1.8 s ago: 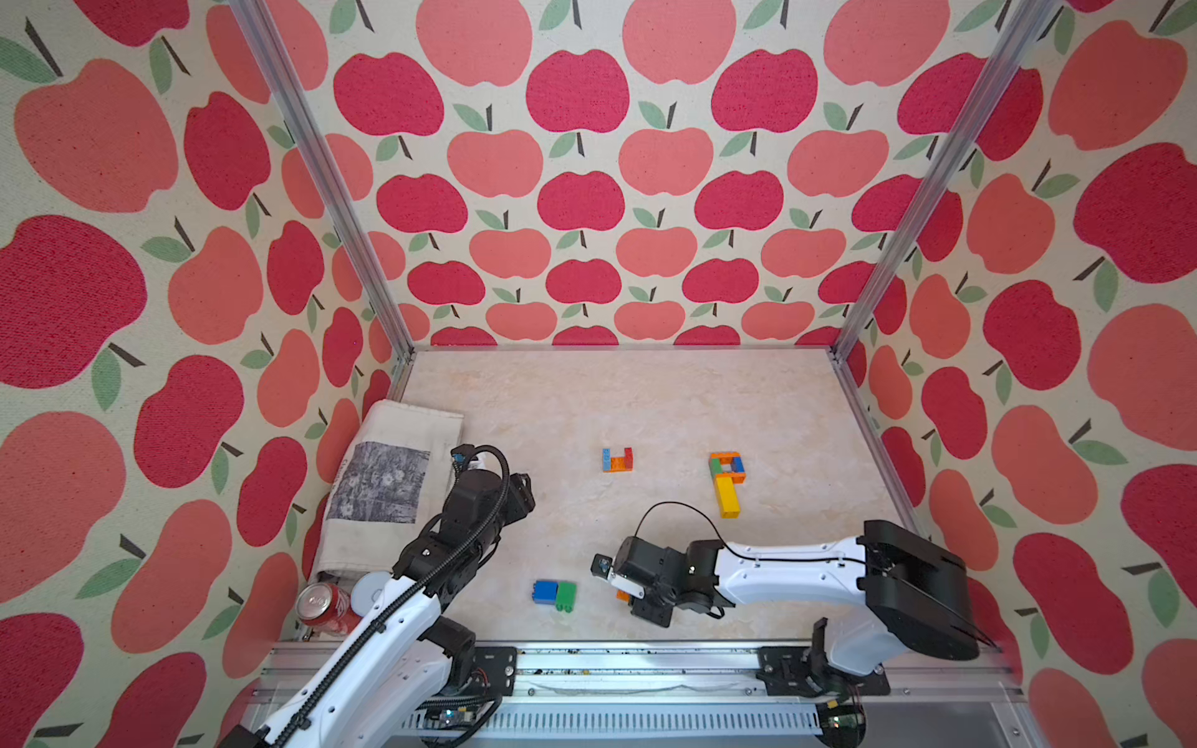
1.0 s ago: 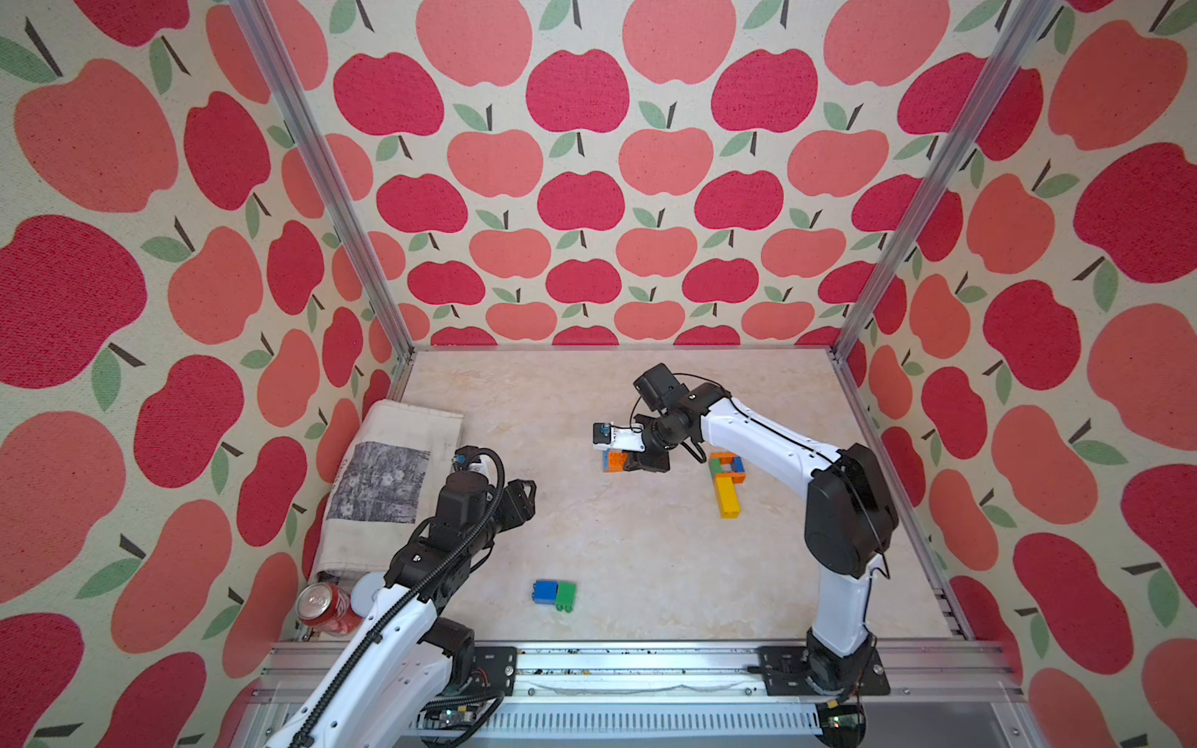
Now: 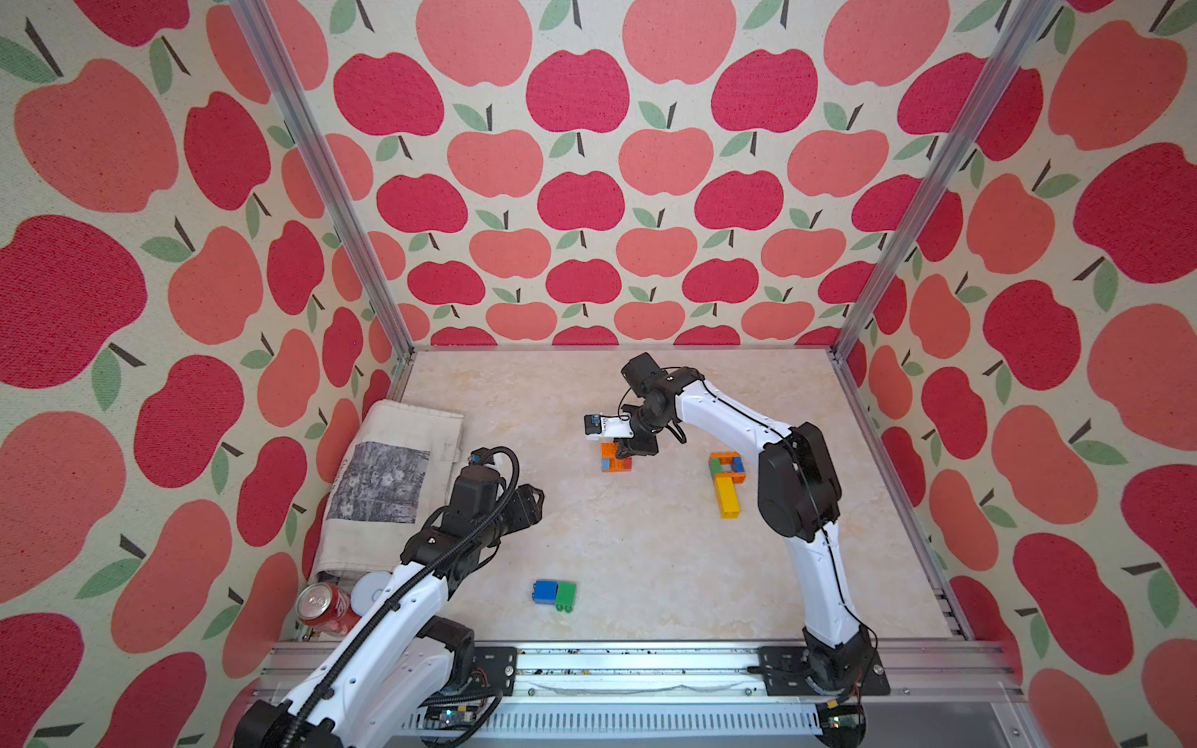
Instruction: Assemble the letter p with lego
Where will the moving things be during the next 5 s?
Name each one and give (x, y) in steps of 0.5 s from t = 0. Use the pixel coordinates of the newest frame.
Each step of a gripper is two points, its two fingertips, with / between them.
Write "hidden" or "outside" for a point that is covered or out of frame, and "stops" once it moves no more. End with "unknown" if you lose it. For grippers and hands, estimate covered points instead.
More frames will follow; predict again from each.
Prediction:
robot's left gripper: (514, 504)/(542, 494) (514, 504)/(543, 494) (515, 505)/(543, 495) (515, 502)/(542, 492) (519, 501)/(546, 491) (519, 487)/(543, 474) (518, 488)/(542, 475) (511, 497)/(538, 483) (478, 500)/(507, 485) (467, 507)/(496, 491) (466, 507)/(496, 492)
robot's right gripper: (618, 456)/(617, 444) (620, 456)/(618, 444) (614, 456)/(612, 444) (618, 459)/(616, 446) (619, 459)/(617, 447) (618, 459)/(616, 448) (616, 468)/(613, 448) (618, 458)/(622, 427) (593, 575)/(593, 536) (572, 625)/(575, 585) (560, 617)/(566, 578)

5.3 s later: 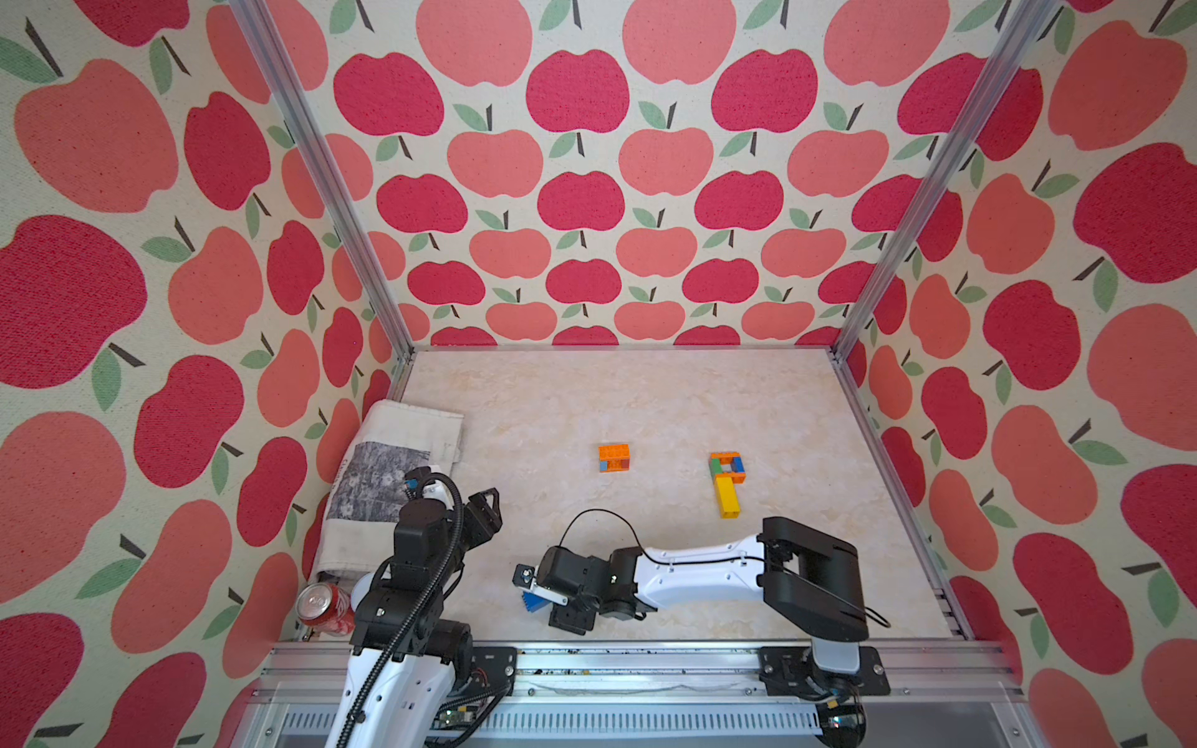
green lego brick: hidden (557, 585) (563, 580) (583, 555) (601, 508) (596, 504) (596, 492) (595, 480) stops
robot's left gripper: (466, 507)/(496, 492) (467, 508)/(496, 493) (467, 510)/(497, 494) (502, 508)/(527, 495) (563, 500)/(582, 495) (579, 499)/(592, 495) (584, 501)/(591, 499) (585, 486)/(590, 484) (590, 473)/(593, 470) stops
robot's right gripper: (555, 616)/(564, 577) (564, 593)/(575, 563) (555, 588)/(563, 567) (584, 561)/(591, 544) (599, 520)/(605, 503) (591, 514)/(596, 497) (588, 509)/(593, 492) (599, 509)/(609, 486) (600, 496)/(609, 472) stops

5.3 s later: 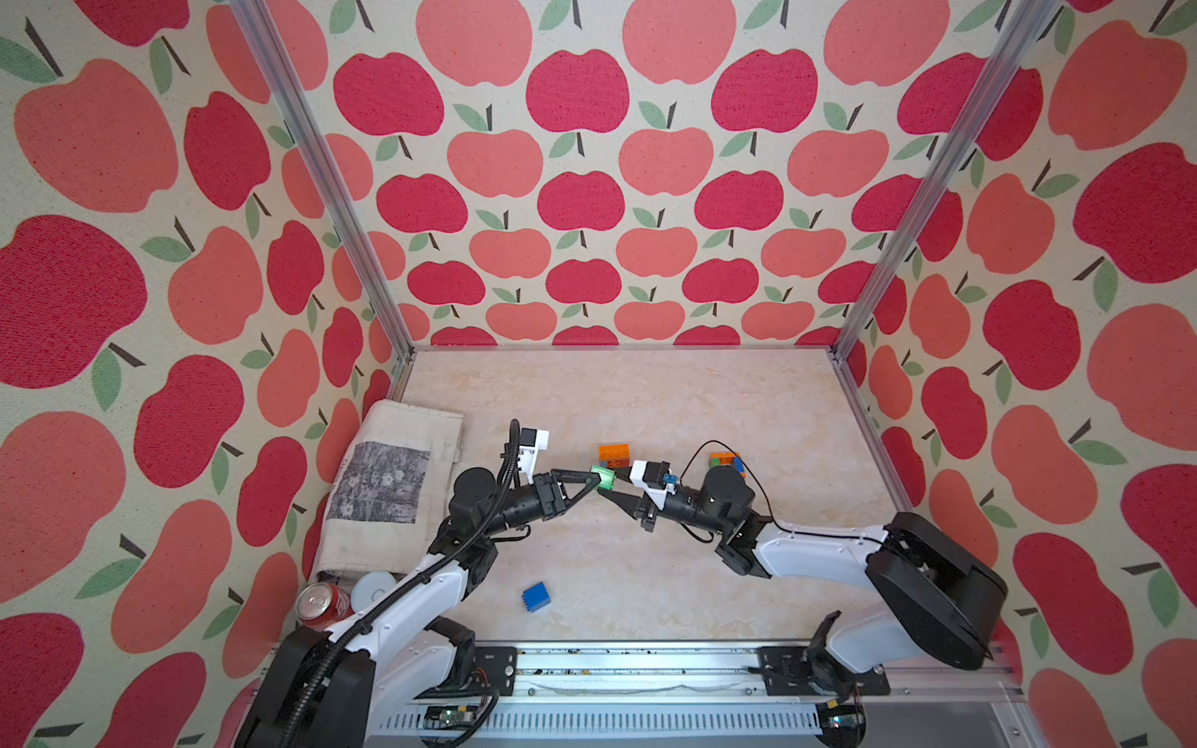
green lego brick: (602, 477) (611, 512) (619, 531) (623, 533) hidden hidden hidden hidden hidden (623, 533) (623, 533)
blue lego brick: (535, 597) (535, 597) (535, 597) (535, 597) (535, 597) (536, 597) (536, 598) (533, 598) (557, 570) (606, 501) (608, 500)
robot's left gripper: (595, 482)/(599, 478) (500, 478)/(524, 463) (478, 502)/(505, 483) (476, 504)/(504, 486) (472, 505)/(500, 487) (455, 502)/(487, 487) (455, 502)/(487, 487) (455, 502)/(487, 487) (463, 501)/(494, 485) (531, 501)/(556, 490) (576, 500)/(600, 495)
robot's right gripper: (599, 489)/(605, 472) (610, 509)/(615, 492) (629, 541)/(631, 525) (627, 543)/(626, 520) (605, 548)/(601, 515) (565, 596)/(554, 564) (547, 603)/(536, 573) (541, 605)/(534, 588) (562, 579)/(559, 560) (607, 513)/(612, 496) (610, 513)/(616, 496)

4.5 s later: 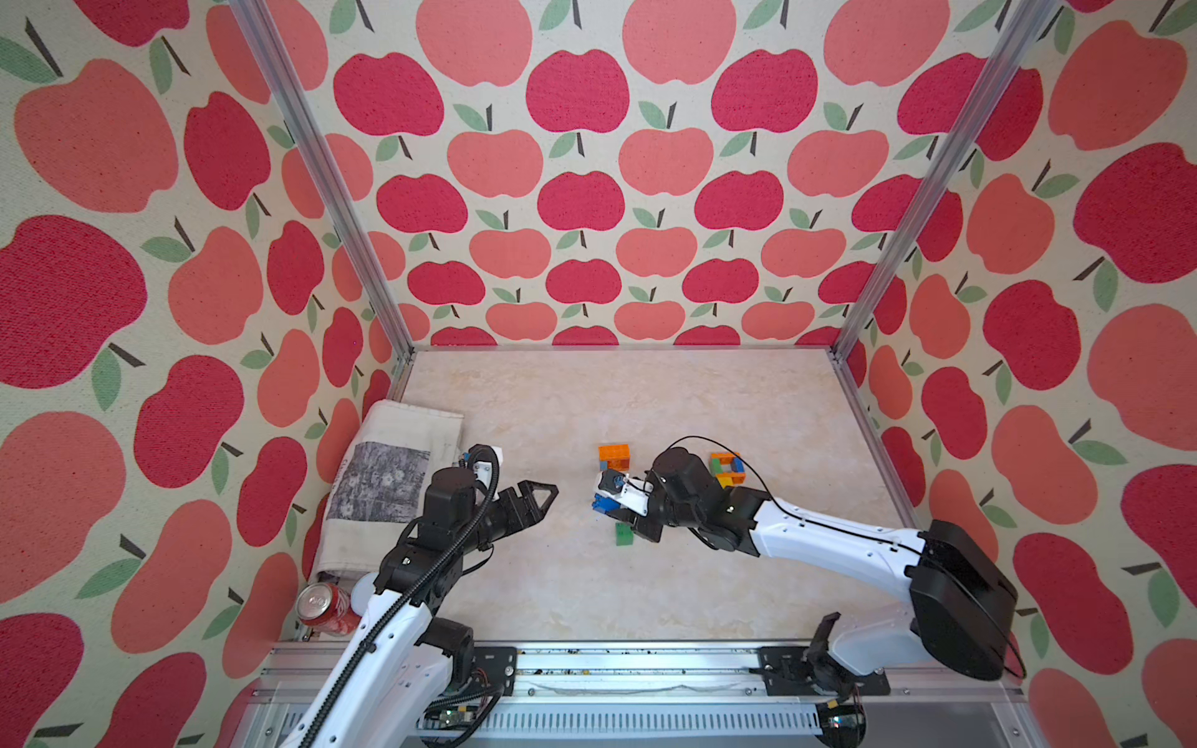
robot's left gripper: (531, 501)/(556, 490) (576, 500)/(600, 495) (588, 501)/(607, 498) (601, 497)/(613, 496) (600, 502)/(616, 499) (616, 517)/(632, 515) (615, 521)/(631, 520) (617, 523)/(633, 522) (618, 528)/(634, 527) (612, 523)/(628, 522) (568, 507)/(583, 504)
robot's right gripper: (607, 513)/(612, 496) (610, 513)/(616, 496) (605, 510)/(610, 493) (606, 513)/(615, 488) (666, 489)/(695, 457) (690, 495)/(723, 470) (685, 495)/(719, 470) (685, 496)/(718, 471) (687, 494)/(721, 469) (708, 484)/(746, 469) (708, 484)/(745, 470)

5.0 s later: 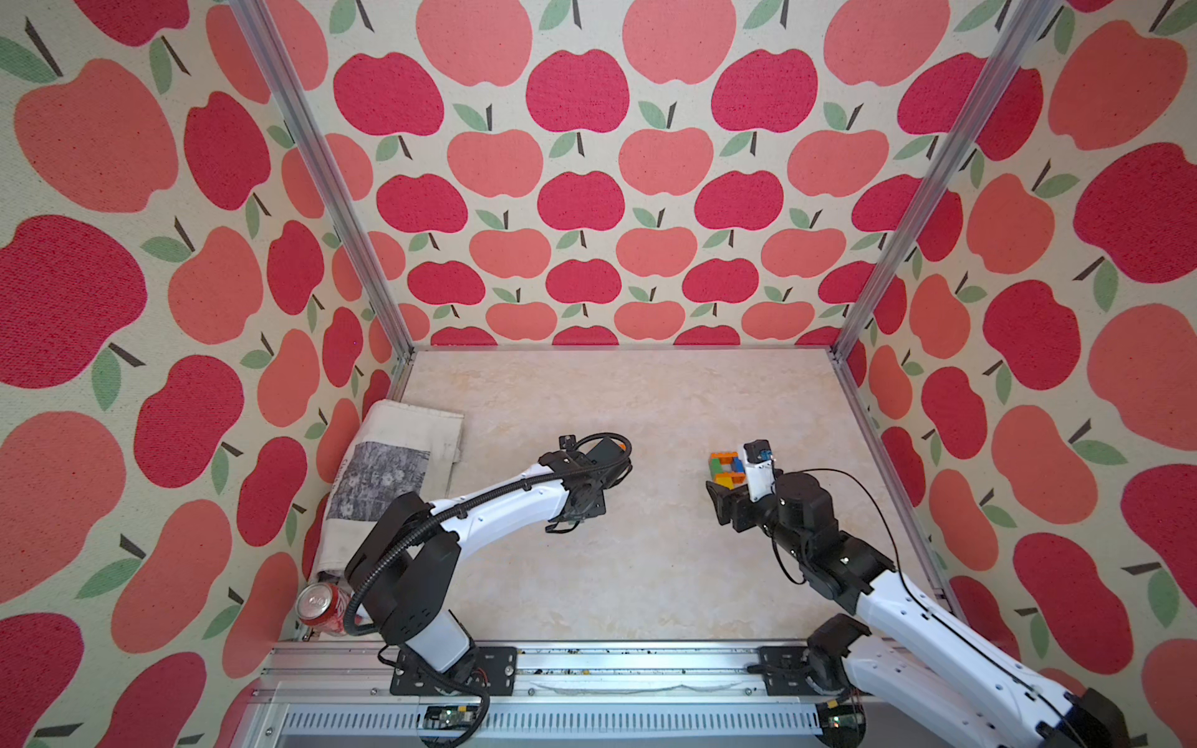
long orange lego brick: (613, 451) (613, 451) (613, 451) (613, 451) (613, 451) (612, 451) (610, 443) (590, 452) (581, 472) (578, 478) (578, 482)
blue-orange-red lego assembly: hidden (615, 460) (615, 460) (615, 460) (615, 460) (613, 460) (610, 452) (592, 463) (583, 484) (580, 490) (580, 493)
robot's left gripper: (566, 506)/(582, 504) (564, 505)/(581, 503) (560, 496)/(594, 494) (516, 500)/(549, 491) (514, 507)/(547, 497) stops
robot's right gripper: (708, 484)/(744, 470) (694, 483)/(726, 463) (661, 491)/(682, 457) (640, 475)/(646, 440) (626, 464)/(627, 435) (622, 459)/(622, 445) (622, 456)/(622, 443) (601, 460)/(600, 445) (593, 481)/(593, 466) (591, 488)/(590, 473) (590, 491)/(589, 475)

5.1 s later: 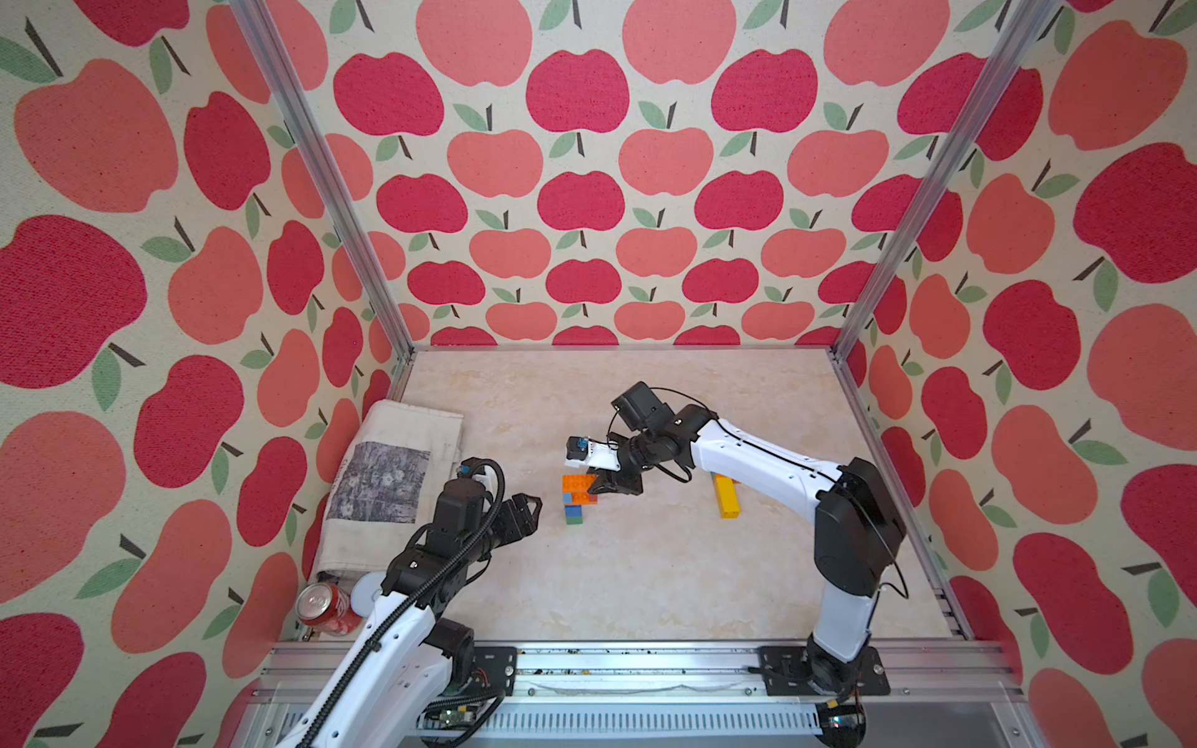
robot's left gripper: (510, 513)/(540, 502) (528, 497)/(554, 488) (551, 484)/(569, 477) (560, 487)/(571, 483) (561, 486)/(570, 483) (561, 486)/(570, 483) (561, 485)/(570, 481) (561, 484)/(570, 481) (561, 484)/(570, 481) (556, 485)/(570, 480) (542, 499)/(562, 501)
robot's right gripper: (591, 491)/(590, 476) (591, 494)/(590, 478) (591, 494)/(590, 478) (590, 492)/(589, 477) (588, 493)/(588, 470) (577, 472)/(581, 443) (573, 480)/(576, 454) (579, 480)/(585, 452) (584, 498)/(589, 475) (584, 498)/(588, 484) (588, 501)/(595, 489)

